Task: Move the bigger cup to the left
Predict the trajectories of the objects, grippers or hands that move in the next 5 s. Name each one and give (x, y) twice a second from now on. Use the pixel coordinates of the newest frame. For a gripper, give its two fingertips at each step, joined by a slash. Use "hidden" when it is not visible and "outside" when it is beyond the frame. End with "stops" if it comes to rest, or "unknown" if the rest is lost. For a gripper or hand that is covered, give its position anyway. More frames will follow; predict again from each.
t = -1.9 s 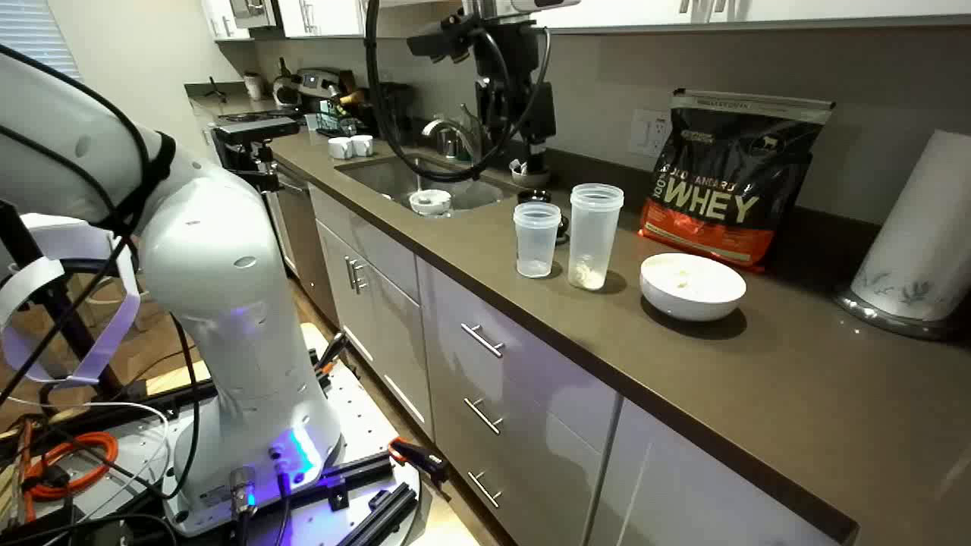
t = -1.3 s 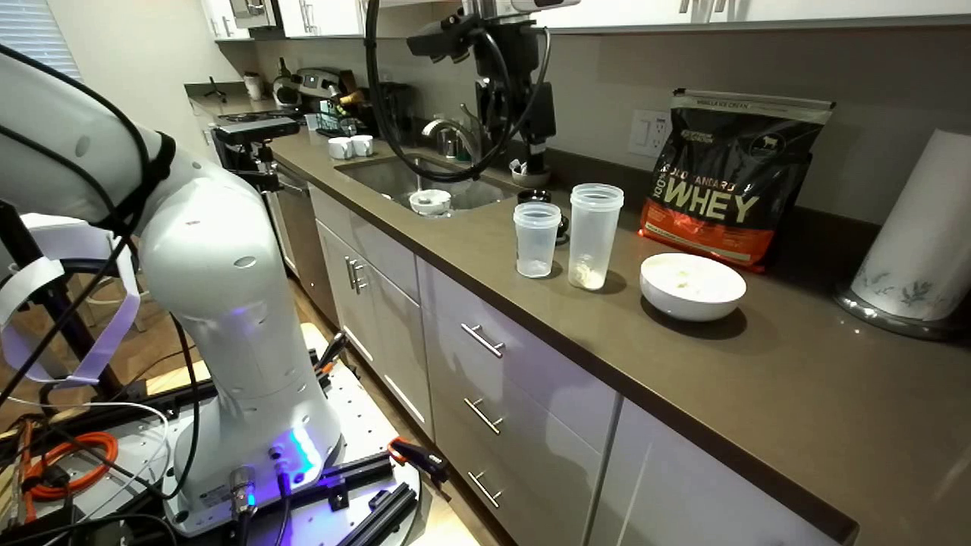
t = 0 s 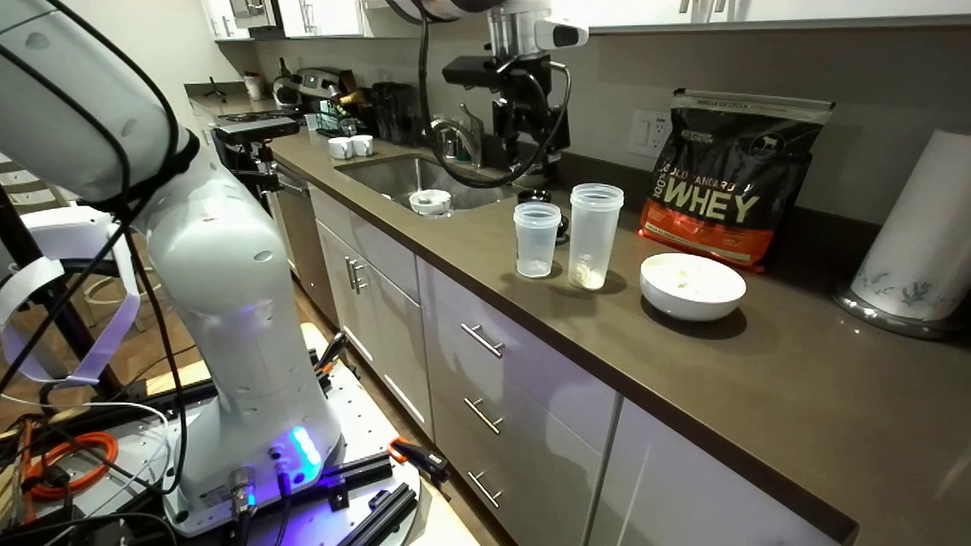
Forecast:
gripper: (550, 176)/(516, 166) (569, 171)/(532, 163) (579, 179)/(542, 169) (579, 189)/(542, 178) (583, 193)/(546, 182) (581, 199)/(552, 190) (583, 199)/(557, 191) (581, 202)/(562, 195) (577, 202)/(571, 200) (577, 200)/(574, 198) (578, 192)/(574, 191)

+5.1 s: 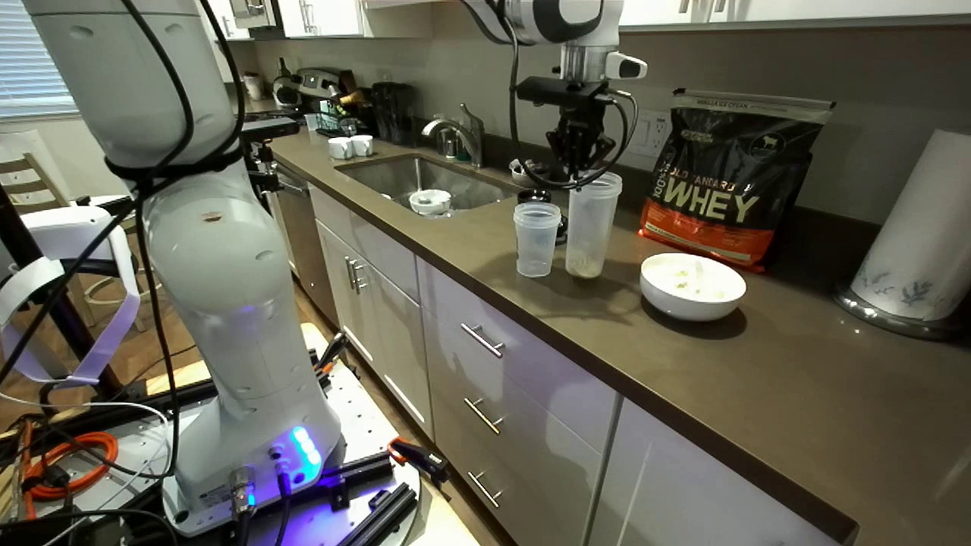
tall translucent plastic cup: (590, 224) (585, 200) (581, 178) (578, 157) (573, 143) (558, 127) (530, 137) (502, 148) (490, 170) (481, 188) (475, 200)
gripper: (576, 188)/(573, 187) (568, 165)/(564, 164) (561, 139)/(557, 139) (557, 124)/(553, 124) (552, 111)/(548, 112) (534, 94)/(530, 94) (503, 101)/(499, 101) (483, 117)/(479, 117) (472, 140)/(468, 140) (463, 157)/(460, 157) (458, 170)/(455, 170)

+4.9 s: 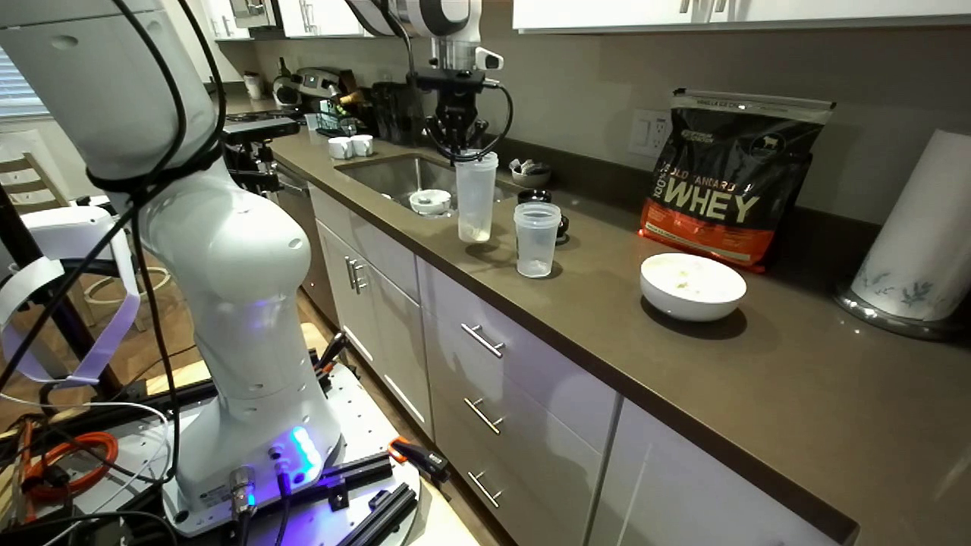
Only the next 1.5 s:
gripper: (459, 166)/(455, 166) (458, 178)/(454, 177) (465, 178)/(445, 176) (472, 167)/(434, 163)

